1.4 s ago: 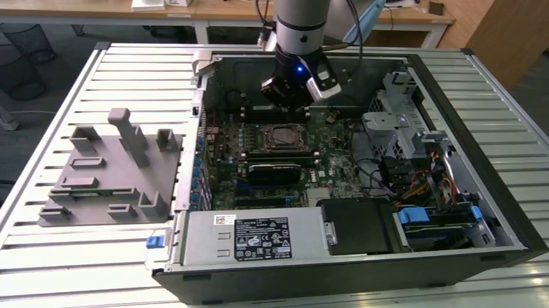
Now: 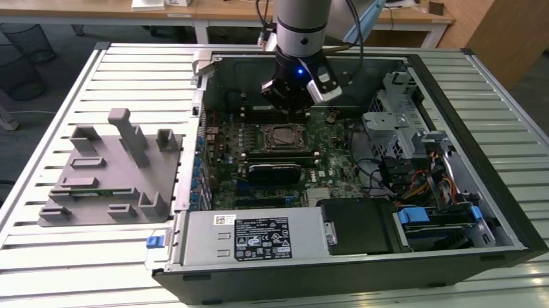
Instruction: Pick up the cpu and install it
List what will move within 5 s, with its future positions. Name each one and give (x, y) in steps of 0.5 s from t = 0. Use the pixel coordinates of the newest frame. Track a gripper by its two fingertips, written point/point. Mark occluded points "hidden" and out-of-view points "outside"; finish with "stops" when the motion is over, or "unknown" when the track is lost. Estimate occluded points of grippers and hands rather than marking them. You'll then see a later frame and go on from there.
gripper: (290, 123)/(290, 123) (290, 124)/(290, 124) (290, 125)/(290, 125) (290, 127)/(290, 127) (291, 125)/(290, 125) (291, 124)/(291, 124) (292, 128)/(291, 128) (292, 132)/(292, 133) (291, 134)/(290, 134) (291, 137)/(291, 137) (291, 139)/(290, 139)

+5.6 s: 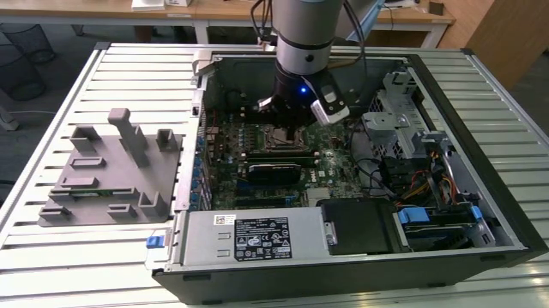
gripper: (289, 141)/(288, 141) (286, 142)/(285, 142) (284, 143)/(284, 143) (283, 144)/(283, 144) (281, 145)/(280, 146) (280, 148)/(279, 148) (279, 149)/(279, 149) (279, 149)/(278, 149) (277, 151)/(277, 151) stops

